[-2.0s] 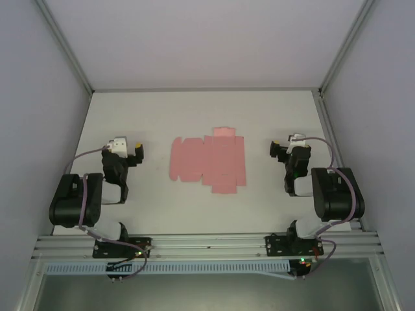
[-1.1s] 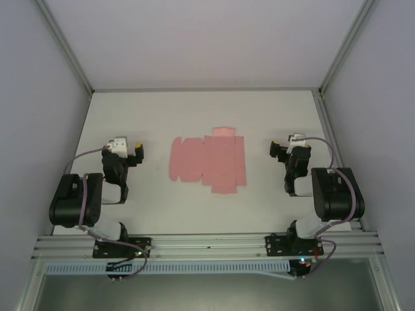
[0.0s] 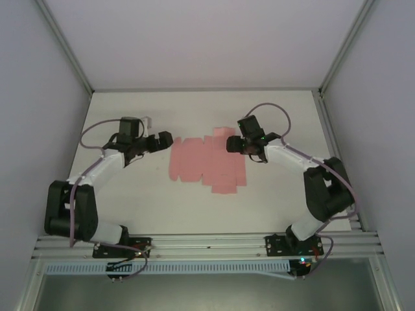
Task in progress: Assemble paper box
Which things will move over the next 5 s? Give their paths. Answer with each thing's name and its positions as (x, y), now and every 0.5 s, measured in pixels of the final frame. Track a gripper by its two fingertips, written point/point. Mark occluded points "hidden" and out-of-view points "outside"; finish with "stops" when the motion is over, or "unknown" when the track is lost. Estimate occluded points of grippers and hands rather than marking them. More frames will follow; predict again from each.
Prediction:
pink paper box: (210, 159) (210, 159) (212, 157) (213, 155) (213, 143) (215, 132) (220, 122) (219, 118) (217, 125) (216, 153) (217, 167)
robot's left gripper: (152, 143)/(170, 137) (167, 158)/(185, 154) (179, 157)/(192, 154) (190, 146)/(196, 145) (188, 142)/(188, 142) (189, 131)/(189, 131) (183, 128)/(183, 128) (181, 130)/(181, 130) (172, 125)/(176, 127) (155, 151)/(174, 149) (151, 151)/(171, 149)
robot's right gripper: (231, 144)/(245, 145) (234, 157)/(243, 158) (235, 157)/(241, 159) (234, 157)/(240, 159) (233, 156)/(245, 159) (240, 149)/(252, 150) (245, 140)/(254, 136) (250, 124)/(251, 123) (250, 131)/(250, 131) (244, 157)/(244, 157) (239, 149)/(239, 149)

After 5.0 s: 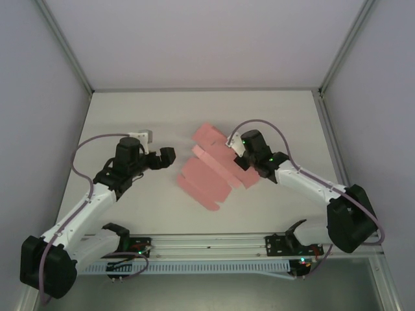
pink paper box: (217, 167) (217, 167) (217, 168) (213, 168) (208, 167) (206, 164) (205, 165) (209, 164) (209, 168) (210, 171) (213, 172)
robot's left gripper: (151, 151)/(171, 149) (152, 146)/(173, 144) (165, 141)/(185, 142) (177, 143)/(197, 146) (167, 147)/(185, 149) (168, 148)/(177, 149) (179, 146)/(179, 146) (190, 154)/(190, 154) (204, 162)/(204, 162) (178, 150)/(200, 161) (137, 147)/(160, 144)
robot's right gripper: (239, 149)/(239, 149) (225, 145)/(225, 145) (222, 146)/(222, 146) (221, 147)/(221, 146) (222, 145)/(222, 145) (226, 144)/(226, 144) (226, 146)/(226, 146) (229, 143)/(229, 142) (225, 148)/(225, 148) (226, 147)/(226, 147) (221, 148)/(221, 148)

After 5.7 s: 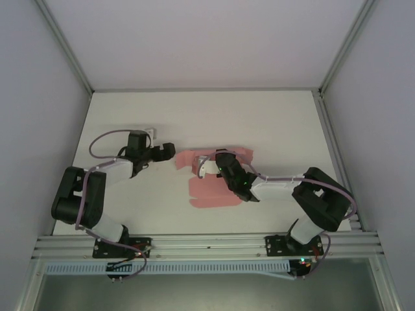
pink paper box: (216, 174) (218, 175) (219, 175) (220, 176) (220, 177) (220, 177) (220, 178) (222, 179) stops
robot's left gripper: (153, 149)/(172, 146) (174, 156)/(188, 159) (187, 163)/(196, 167) (192, 168)/(199, 172) (191, 168)/(197, 172) (191, 163)/(198, 168) (182, 152)/(195, 161) (169, 157)/(184, 161) (193, 164)/(201, 170) (198, 168)/(204, 174) (202, 166)/(207, 171)
robot's right gripper: (218, 150)/(218, 150) (219, 151)/(219, 151) (220, 152)/(220, 151) (219, 155)/(219, 155) (220, 156)/(220, 156) (221, 156)/(221, 156) (223, 155)/(223, 155) stops

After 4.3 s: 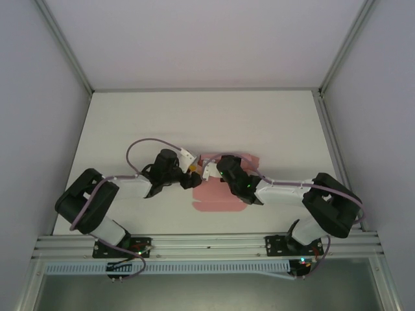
pink paper box: (224, 179) (223, 180) (223, 180) (222, 180) (219, 178) (216, 176) (216, 176) (213, 174) (213, 170) (216, 165) (205, 168)
robot's left gripper: (197, 167)/(204, 174) (201, 167)/(207, 172) (202, 164)/(207, 169) (204, 162)/(204, 162) (202, 157)/(202, 157) (198, 155)/(198, 155) (204, 149)/(204, 149) (203, 151)/(203, 151) (199, 149)/(199, 149) (192, 153)/(192, 153) (186, 148)/(186, 148)
robot's right gripper: (224, 156)/(224, 156) (223, 156)/(223, 156) (224, 157)/(224, 157) (226, 157)/(226, 157) (224, 157)/(224, 157) (215, 160)/(230, 140) (231, 162)/(242, 141) (237, 150)/(237, 150) (232, 154)/(232, 154) (230, 158)/(233, 150) (243, 141)/(258, 126)

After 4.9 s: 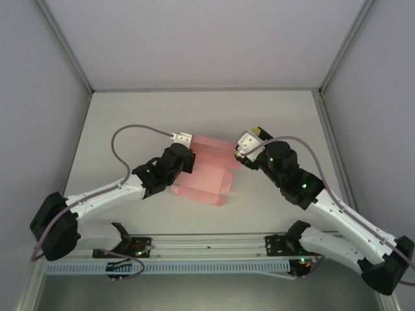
pink paper box: (206, 168) (204, 168) (204, 165) (201, 152) (204, 161) (201, 160) (199, 160) (197, 162) (195, 166) (193, 169) (194, 169)
robot's left gripper: (187, 147)/(187, 147) (184, 147)/(184, 147) (184, 146)/(184, 146) (177, 136)/(177, 136) (182, 144)/(182, 144) (182, 145)/(182, 145) (178, 144)/(178, 144) (182, 147)/(182, 147) (183, 148)/(183, 148) (179, 148)/(179, 148) (178, 149)/(178, 149)
robot's right gripper: (239, 145)/(252, 130) (235, 142)/(249, 129) (221, 142)/(241, 129) (248, 156)/(269, 157) (238, 155)/(259, 157) (221, 149)/(244, 148) (232, 151)/(255, 150) (265, 148)/(287, 151) (228, 154)/(239, 150) (217, 156)/(229, 151) (225, 157)/(236, 151)

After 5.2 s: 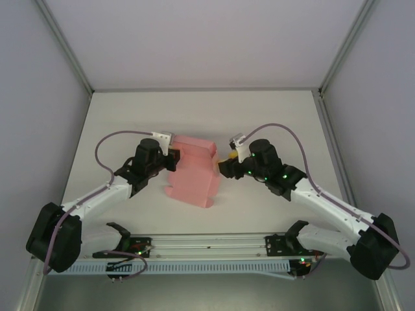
pink paper box: (194, 169) (195, 165) (202, 160) (205, 156) (208, 156) (207, 156) (196, 163) (194, 175) (199, 177) (203, 179) (202, 179)
robot's left gripper: (179, 149)/(179, 149) (179, 147)/(179, 147) (181, 146)/(181, 146) (182, 141)/(182, 141) (185, 140)/(185, 140) (184, 140)/(184, 140) (178, 141)/(178, 141) (195, 148)/(195, 148) (206, 161)/(206, 162) (207, 153)/(208, 168) (194, 122)/(211, 141)
robot's right gripper: (218, 162)/(228, 155) (208, 155)/(217, 148) (218, 140)/(219, 140) (226, 136)/(226, 136) (231, 135)/(231, 135) (224, 135)/(236, 133) (218, 136)/(239, 128) (250, 148)/(275, 149) (260, 157)/(284, 160) (260, 160)/(284, 163) (235, 164)/(257, 156)

